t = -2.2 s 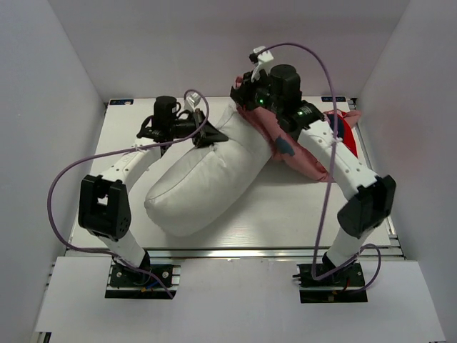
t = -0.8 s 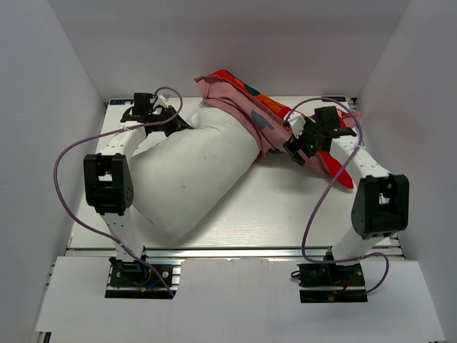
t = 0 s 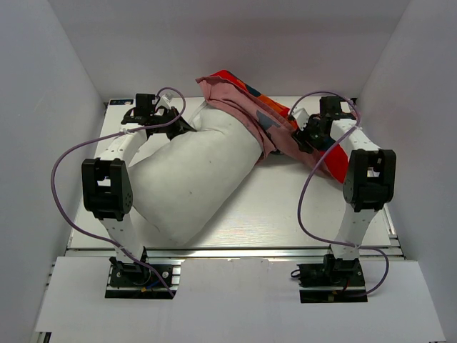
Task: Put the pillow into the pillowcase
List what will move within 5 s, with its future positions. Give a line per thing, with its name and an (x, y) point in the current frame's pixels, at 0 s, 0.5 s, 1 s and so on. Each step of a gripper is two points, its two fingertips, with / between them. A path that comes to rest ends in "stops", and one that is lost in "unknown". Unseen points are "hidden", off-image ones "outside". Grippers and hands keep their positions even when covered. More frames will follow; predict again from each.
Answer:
white pillow: (196, 169) (196, 169) (201, 171) (196, 169) (185, 164) (184, 166) stops
red and pink patterned pillowcase: (278, 126) (278, 126) (278, 108) (266, 116) (260, 114) (262, 115) (263, 115) (263, 115) (261, 117) (260, 120) (260, 121)
robot's left gripper: (199, 135)/(199, 135) (199, 136)/(199, 136) (205, 140)/(205, 140) (181, 121)/(186, 118) (206, 127)/(214, 127) (183, 176)/(196, 175) (186, 181)/(198, 181) (187, 182)/(195, 182) (185, 181)/(192, 180) (181, 175)/(195, 176) (212, 179)/(226, 187)
robot's right gripper: (300, 150)/(307, 139) (304, 143)/(304, 143) (320, 60)/(321, 59) (300, 80)/(314, 63) (269, 117)/(277, 103) (230, 131)/(237, 120) (234, 125)/(238, 119) (233, 127)/(233, 127) (200, 148)/(200, 148) (226, 149)/(231, 140) (270, 136)/(280, 123)

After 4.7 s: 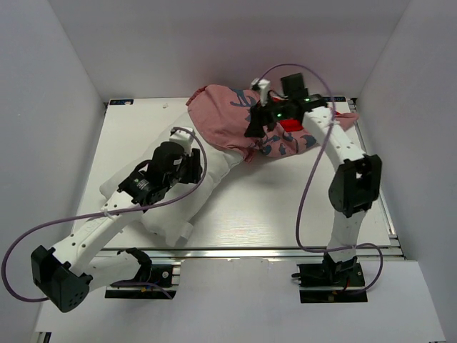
white pillow: (181, 167) (181, 167) (175, 155) (192, 158) (193, 159) (191, 158) (191, 156) (204, 176) (197, 179) (183, 173) (172, 169)
red and pink patterned pillowcase: (260, 121) (260, 121) (260, 119) (274, 112) (274, 111) (271, 113) (270, 113) (255, 119) (249, 125) (244, 125) (228, 116)
robot's left gripper: (187, 166)/(202, 169) (201, 187)/(215, 196) (188, 179)/(188, 179) (206, 140)/(206, 140) (208, 140)/(208, 140) (208, 138)/(208, 138) (206, 136)/(206, 136) (210, 133)/(210, 133) (191, 148)/(191, 148) (160, 138)/(162, 137) (141, 122)/(156, 116)
robot's right gripper: (243, 135)/(250, 127) (273, 145)/(282, 133) (272, 168)/(279, 157) (268, 172)/(278, 156) (259, 151)/(276, 139) (243, 130)/(258, 123) (245, 124)/(246, 124) (216, 103)/(217, 102) (208, 134)/(209, 134) (192, 134)/(202, 121) (247, 153)/(262, 139)

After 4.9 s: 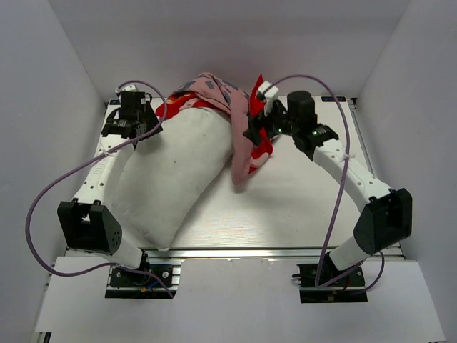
white pillow: (173, 170) (169, 164) (169, 164) (167, 164) (171, 161) (171, 161) (171, 161) (171, 161) (172, 159) (172, 161) (166, 164)
red and pink patterned pillowcase: (228, 116) (226, 113) (226, 113) (225, 112) (230, 92) (222, 100) (221, 101) (221, 101) (221, 101) (221, 102) (229, 116)
robot's left gripper: (144, 134)/(157, 128) (151, 121)/(169, 117) (159, 151)/(177, 148) (177, 156)/(194, 157) (181, 163)/(198, 165) (179, 163)/(196, 165) (174, 161)/(191, 163) (177, 151)/(195, 155) (186, 148)/(199, 153) (190, 154)/(192, 154) (186, 145)/(188, 145)
robot's right gripper: (242, 134)/(257, 118) (233, 153)/(250, 145) (211, 138)/(227, 133) (226, 142)/(226, 142) (267, 65)/(278, 62) (253, 106)/(267, 90) (220, 120)/(230, 105) (225, 109)/(232, 100) (223, 116)/(232, 104) (227, 113)/(227, 113) (199, 135)/(199, 135)

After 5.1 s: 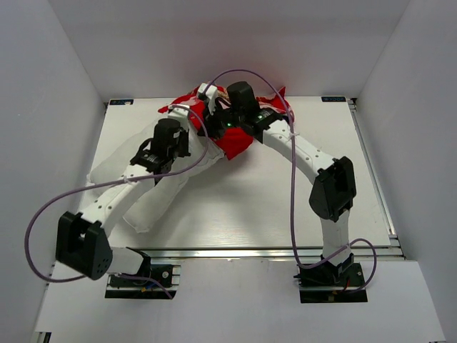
white pillow: (165, 164) (160, 177) (158, 177) (158, 177) (157, 169) (177, 169) (205, 175) (201, 174) (200, 170) (200, 174) (196, 175)
red and pink patterned pillowcase: (230, 119) (231, 127) (229, 129) (228, 129) (229, 124) (238, 119) (250, 114) (246, 107) (253, 113) (257, 112) (256, 116)
robot's left gripper: (186, 141)/(187, 142) (189, 134)/(189, 134) (187, 159)/(199, 163) (199, 186)/(212, 195) (184, 185)/(184, 185) (204, 139)/(204, 139) (214, 145)/(214, 145) (212, 145)/(212, 145) (216, 143)/(216, 143) (214, 140)/(214, 140) (206, 145)/(206, 145)
robot's right gripper: (197, 134)/(197, 134) (214, 163)/(214, 163) (226, 159)/(233, 149) (268, 147)/(280, 133) (272, 159)/(285, 145) (272, 168)/(286, 154) (258, 125)/(278, 116) (251, 114)/(251, 114) (223, 91)/(223, 91) (227, 86)/(227, 86) (216, 138)/(221, 132)

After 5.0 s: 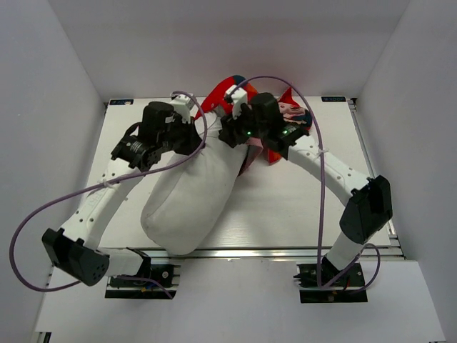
white pillow: (196, 175) (191, 173) (190, 173) (191, 173) (201, 176) (212, 181) (217, 182) (219, 182) (219, 181) stops
red and pink patterned pillowcase: (256, 116) (253, 115) (250, 113) (248, 111) (259, 108) (270, 111) (275, 117) stops
robot's left gripper: (204, 144)/(204, 144) (193, 143)/(193, 143) (193, 143)/(193, 143) (193, 143)/(193, 143) (216, 165)/(216, 165) (224, 172)/(224, 172) (226, 169)/(226, 169) (231, 168)/(231, 168) (231, 167)/(231, 167) (237, 168)/(237, 168) (239, 160)/(239, 160)
robot's right gripper: (219, 137)/(229, 129) (256, 127)/(267, 110) (261, 147)/(276, 136) (274, 114)/(274, 114) (294, 38)/(294, 38) (299, 21)/(302, 20) (316, 82)/(337, 69) (287, 118)/(304, 109) (279, 136)/(283, 135) (284, 75)/(284, 75) (233, 121)/(234, 121)

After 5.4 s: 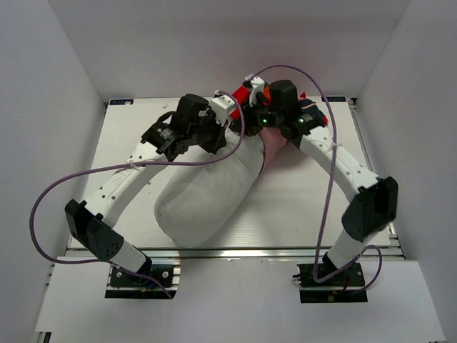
white pillow: (211, 179) (189, 173) (179, 168) (171, 162) (170, 160) (171, 162) (178, 168) (185, 174) (189, 178) (189, 178) (195, 157)
red and pink patterned pillowcase: (278, 119) (264, 118) (258, 115) (254, 114) (253, 114) (254, 117) (259, 128) (263, 139) (266, 146) (266, 146) (270, 139)
robot's left gripper: (225, 142)/(225, 142) (174, 110)/(191, 114) (177, 149)/(193, 154) (161, 151)/(181, 152) (168, 160)/(178, 160) (177, 158)/(177, 158) (184, 146)/(184, 146) (188, 162)/(193, 162) (198, 157)/(213, 164) (199, 184)/(216, 197) (205, 165)/(205, 165)
robot's right gripper: (231, 128)/(231, 128) (208, 112)/(220, 103) (218, 100)/(233, 86) (199, 134)/(213, 120) (209, 123)/(212, 120) (203, 135)/(203, 135) (199, 151)/(199, 151) (223, 165)/(232, 153) (262, 152)/(272, 127) (286, 145)/(302, 126) (291, 150)/(307, 131)

